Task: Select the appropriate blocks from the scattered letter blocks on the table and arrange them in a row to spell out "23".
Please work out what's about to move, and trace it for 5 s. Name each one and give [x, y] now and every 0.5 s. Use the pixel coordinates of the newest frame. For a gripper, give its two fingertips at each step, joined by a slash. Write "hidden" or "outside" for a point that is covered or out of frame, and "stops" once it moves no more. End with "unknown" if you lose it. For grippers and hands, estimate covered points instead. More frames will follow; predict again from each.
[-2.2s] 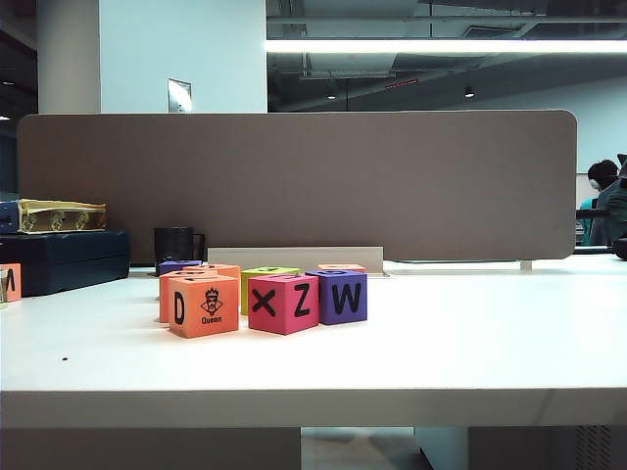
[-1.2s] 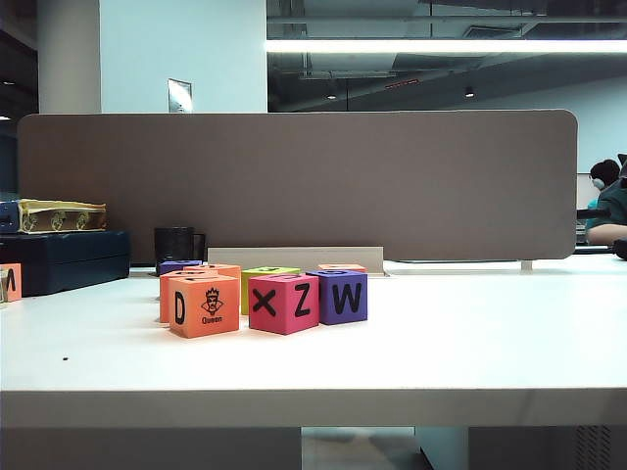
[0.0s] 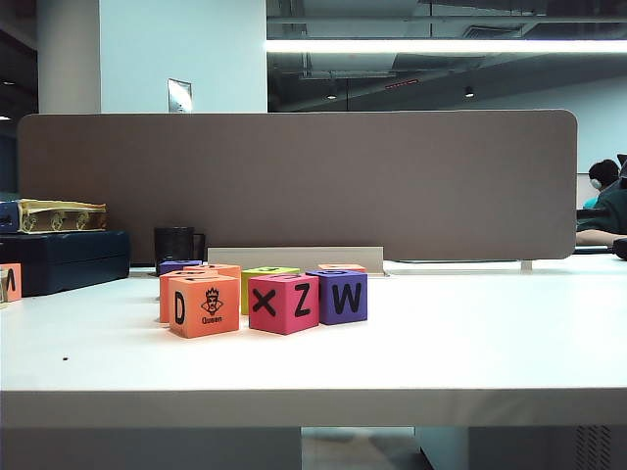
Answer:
robot's left gripper: outside outside outside outside outside outside outside [17, 64]/[18, 63] [140, 121]/[141, 121] [178, 140]/[179, 139] [194, 160]/[194, 159]

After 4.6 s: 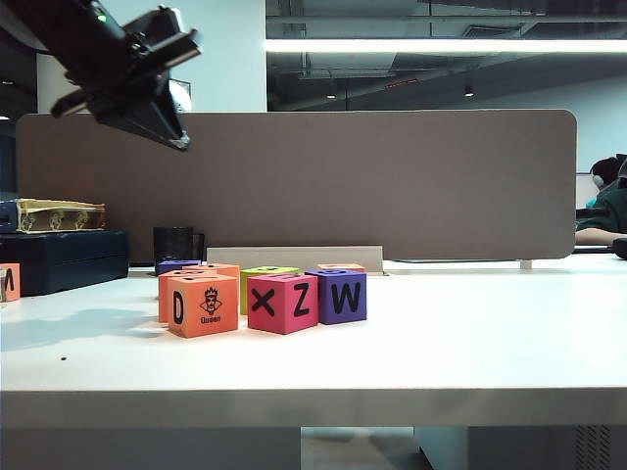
orange block with 2 and I: [211, 289] [211, 289] [211, 289] [211, 289] [211, 289] [211, 289] [211, 289] [211, 289] [211, 289] [211, 289] [215, 276]
robot's left gripper: [186, 145]/[186, 144] [197, 164]/[197, 164] [220, 187]/[220, 187] [195, 216]/[233, 221] [195, 249]/[232, 259] [194, 252]/[232, 263] [194, 253]/[231, 264] [193, 254]/[231, 264] [192, 274]/[229, 285] [200, 272]/[226, 280] [204, 271]/[223, 276]

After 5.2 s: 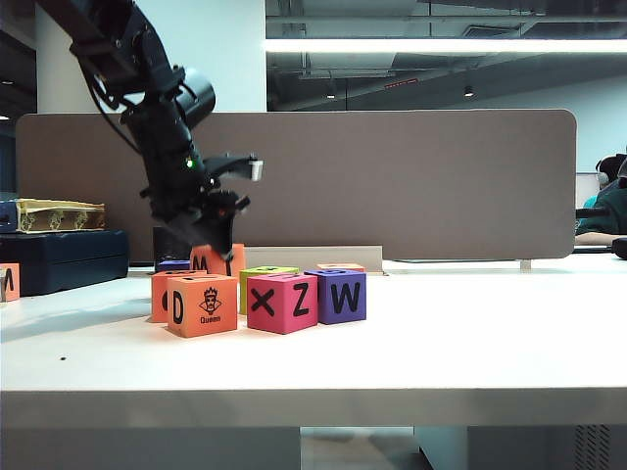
orange block with 2 and I: [218, 268] [270, 224] [354, 226] [408, 260] [417, 305] stops
robot's left gripper: [209, 254]/[227, 259] [258, 212]/[274, 215] [349, 210]/[363, 215] [416, 235]/[431, 241] [415, 284]/[430, 293] [412, 282]/[433, 296] [411, 283]/[433, 297] [407, 289]/[431, 304] [408, 290]/[437, 308] [401, 215]/[441, 226] [294, 200]/[345, 209]

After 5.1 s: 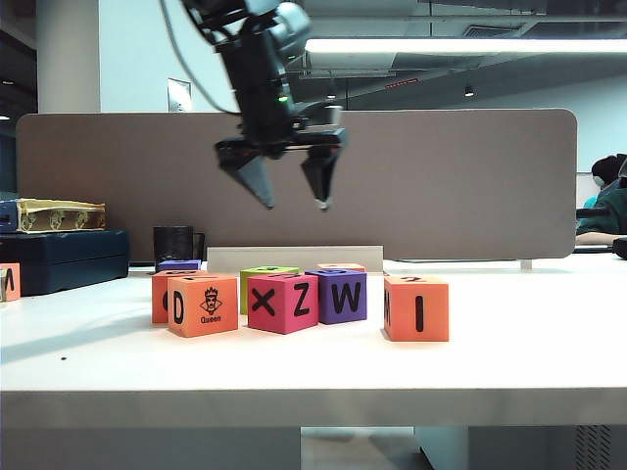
green block with 3 and O: [270, 292] [270, 292] [270, 292] [270, 292] [291, 232] [382, 187] [494, 167] [495, 208] [503, 269] [513, 284] [514, 295]
robot's left gripper: [275, 206]/[327, 208] [249, 240]/[305, 235] [248, 281]/[298, 280] [257, 288]/[291, 287] [276, 233]/[304, 229] [363, 187]/[397, 172] [474, 162]/[520, 150] [472, 207]/[519, 197] [477, 257]/[525, 248] [495, 284]/[544, 272] [492, 294]/[540, 282]

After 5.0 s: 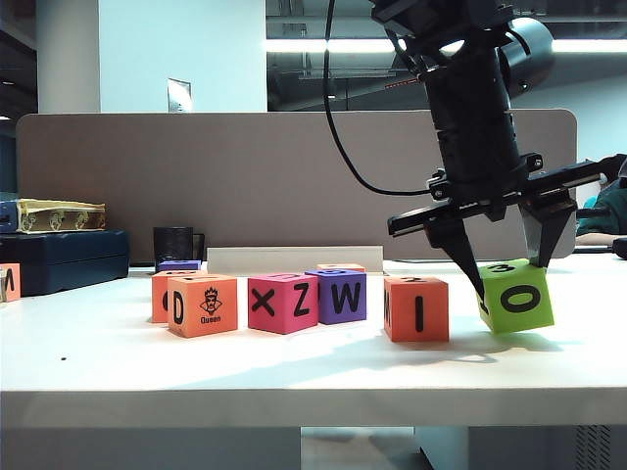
green block with 3 and O: [514, 296] [515, 296] [516, 300] [515, 311] [515, 311] [515, 311] [515, 311] [512, 311] [500, 310] [485, 309] [476, 309]
robot's left gripper: [492, 294]/[540, 282] [493, 291]/[545, 277] [490, 291]/[548, 275] [485, 292]/[553, 275] [452, 236]/[515, 220] [521, 220]/[531, 219] [564, 235]/[565, 235] [561, 278]/[562, 278] [543, 281]/[544, 281] [523, 286]/[524, 286] [509, 288]/[510, 288]

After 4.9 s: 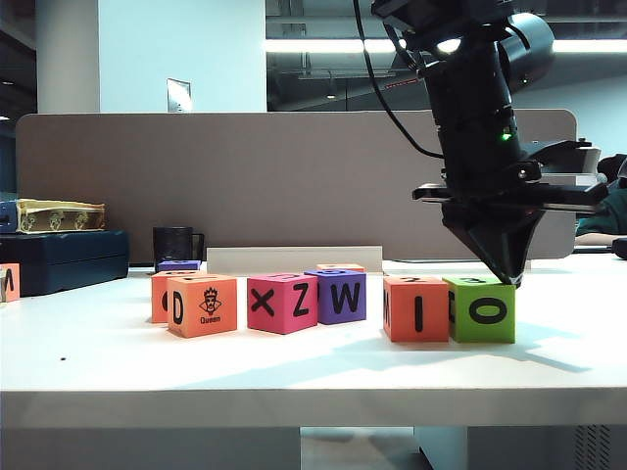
orange block with 2 and I: [416, 308] [410, 309] [401, 309] stops
green block with 3 and O: [478, 309] [468, 309] [459, 309] stops
robot's left gripper: [516, 288]/[517, 288] [504, 287]/[505, 288] [510, 254]/[527, 257] [403, 95]/[416, 94] outside outside outside outside outside stops

